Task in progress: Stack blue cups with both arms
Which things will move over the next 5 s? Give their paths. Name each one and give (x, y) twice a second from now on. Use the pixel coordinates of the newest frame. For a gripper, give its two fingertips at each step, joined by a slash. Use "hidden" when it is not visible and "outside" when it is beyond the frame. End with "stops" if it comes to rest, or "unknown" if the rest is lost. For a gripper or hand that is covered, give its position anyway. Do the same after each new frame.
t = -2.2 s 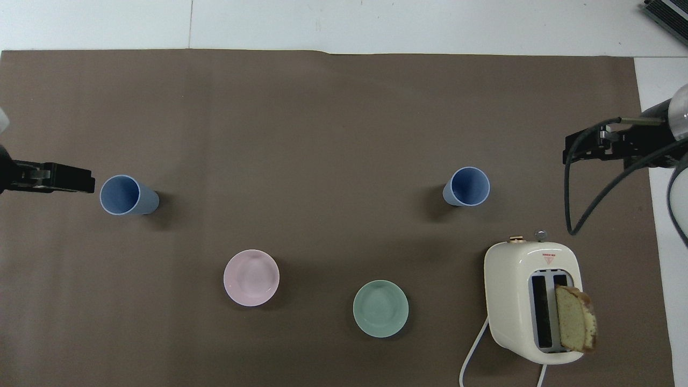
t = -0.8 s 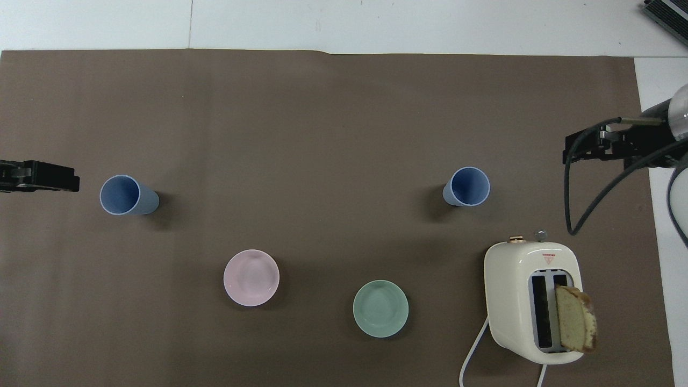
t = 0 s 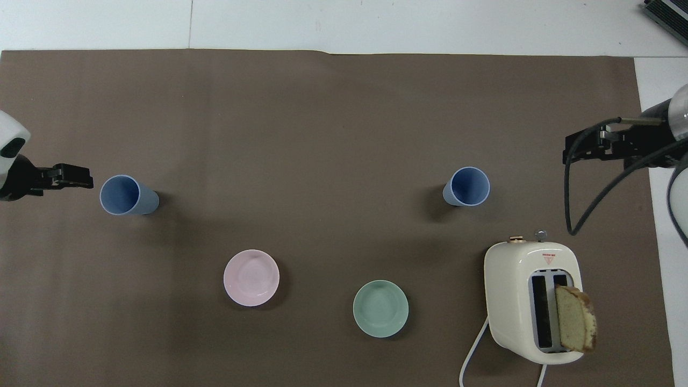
blue cup: (128, 196) (128, 196) (128, 196) (118, 184) (137, 158) (202, 150) (288, 164) (316, 177) stops
robot's left gripper: (84, 182)/(35, 190) (110, 195)/(67, 204) (115, 198)/(88, 204) (97, 190)/(94, 191) (79, 151)/(77, 152) (194, 152)/(192, 153) (278, 173)/(276, 174) (299, 180)/(297, 181) (303, 183)/(298, 184) (297, 164)/(261, 175) (212, 148)/(165, 157)
robot's right gripper: (625, 163)/(568, 157) (625, 163)/(568, 157) (625, 163)/(568, 157) (625, 163)/(568, 157) (625, 163)/(568, 157) (625, 163)/(568, 157) (625, 163)/(568, 157) (625, 163)/(568, 157) (625, 163)/(568, 157) (625, 163)/(568, 157) (607, 159)/(553, 154)

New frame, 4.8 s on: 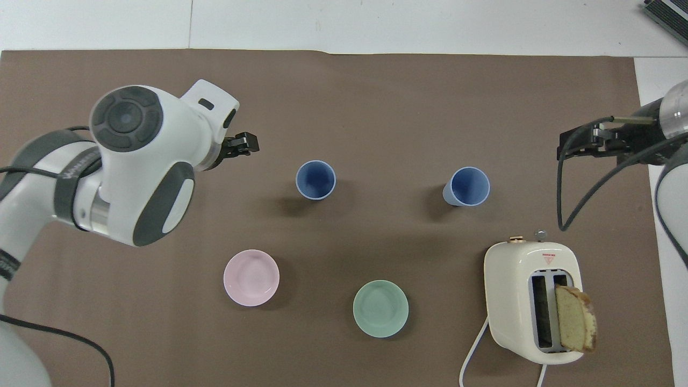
blue cup: (467, 187) (467, 187) (467, 187) (466, 187) (466, 187) (470, 180) (449, 164) (405, 154) (347, 156) (306, 168) (308, 170)
robot's left gripper: (246, 149)/(202, 160) (157, 156)/(105, 159) (113, 173)/(54, 172) (80, 176)/(15, 177) (69, 179)/(1, 179) (71, 186)/(3, 186) stops
robot's right gripper: (619, 160)/(563, 154) (554, 166)/(508, 163) (523, 171)/(482, 169) (504, 187)/(465, 186) (493, 191)/(473, 191) (484, 184)/(482, 184) (474, 161)/(471, 161) (426, 157)/(424, 157) (373, 155)/(371, 155) (328, 172)/(326, 172) (330, 172)/(328, 172)

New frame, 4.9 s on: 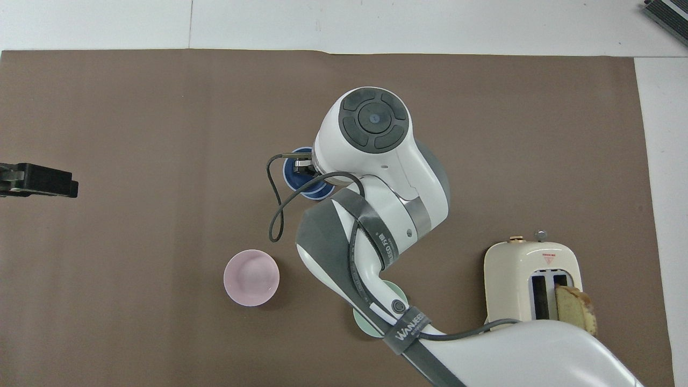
robot's right gripper: (328, 173)/(326, 173) (337, 174)/(335, 173) (338, 178)/(336, 178) (338, 179)/(335, 179) (349, 179)/(325, 177) (398, 161)/(354, 159) (492, 138)/(440, 139) (607, 134)/(547, 141) (649, 159)/(585, 162) (654, 167)/(591, 168) (656, 167)/(593, 168)

